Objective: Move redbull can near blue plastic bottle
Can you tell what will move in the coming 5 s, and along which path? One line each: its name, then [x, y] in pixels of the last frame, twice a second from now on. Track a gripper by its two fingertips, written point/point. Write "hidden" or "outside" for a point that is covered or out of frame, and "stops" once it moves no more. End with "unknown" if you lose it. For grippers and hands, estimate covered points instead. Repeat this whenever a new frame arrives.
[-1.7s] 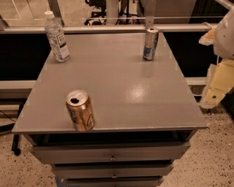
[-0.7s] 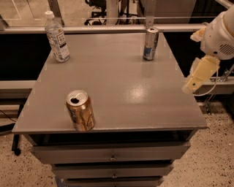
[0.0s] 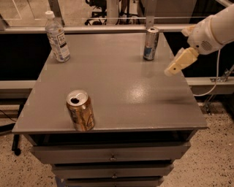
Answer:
silver and blue Red Bull can: [151, 44] [151, 44] [151, 44] [151, 44] [151, 44] [151, 44] [151, 43] [149, 39] [146, 32] [141, 27] [124, 23]
robot gripper: [167, 73]/[182, 31] [161, 69]/[177, 31] [153, 64]/[173, 29] [146, 58]/[168, 26] [139, 49]/[162, 22] [137, 45]/[157, 24] [137, 41]/[150, 28] [138, 35]/[145, 26] [134, 27]/[141, 18] [129, 21]/[137, 13] [112, 17]/[120, 9]

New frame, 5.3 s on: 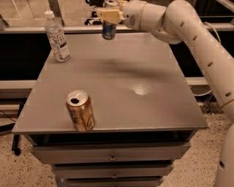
silver and blue Red Bull can: [110, 20] [96, 21] [87, 27] [82, 35] [78, 40] [76, 43] [76, 46] stops
robot gripper: [98, 13]/[106, 5] [83, 15]/[91, 7] [74, 21]/[83, 13] [68, 30]/[77, 21] [64, 34]/[73, 26] [62, 37]/[70, 29] [63, 41]/[71, 33] [61, 42]/[72, 32] [57, 44]/[77, 28] [64, 47]/[86, 26] [87, 43]/[108, 20]

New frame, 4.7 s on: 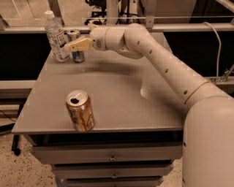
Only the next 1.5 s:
robot gripper: [66, 47]/[88, 25] [97, 40]/[118, 18] [122, 26]/[142, 7] [136, 13]/[155, 0]

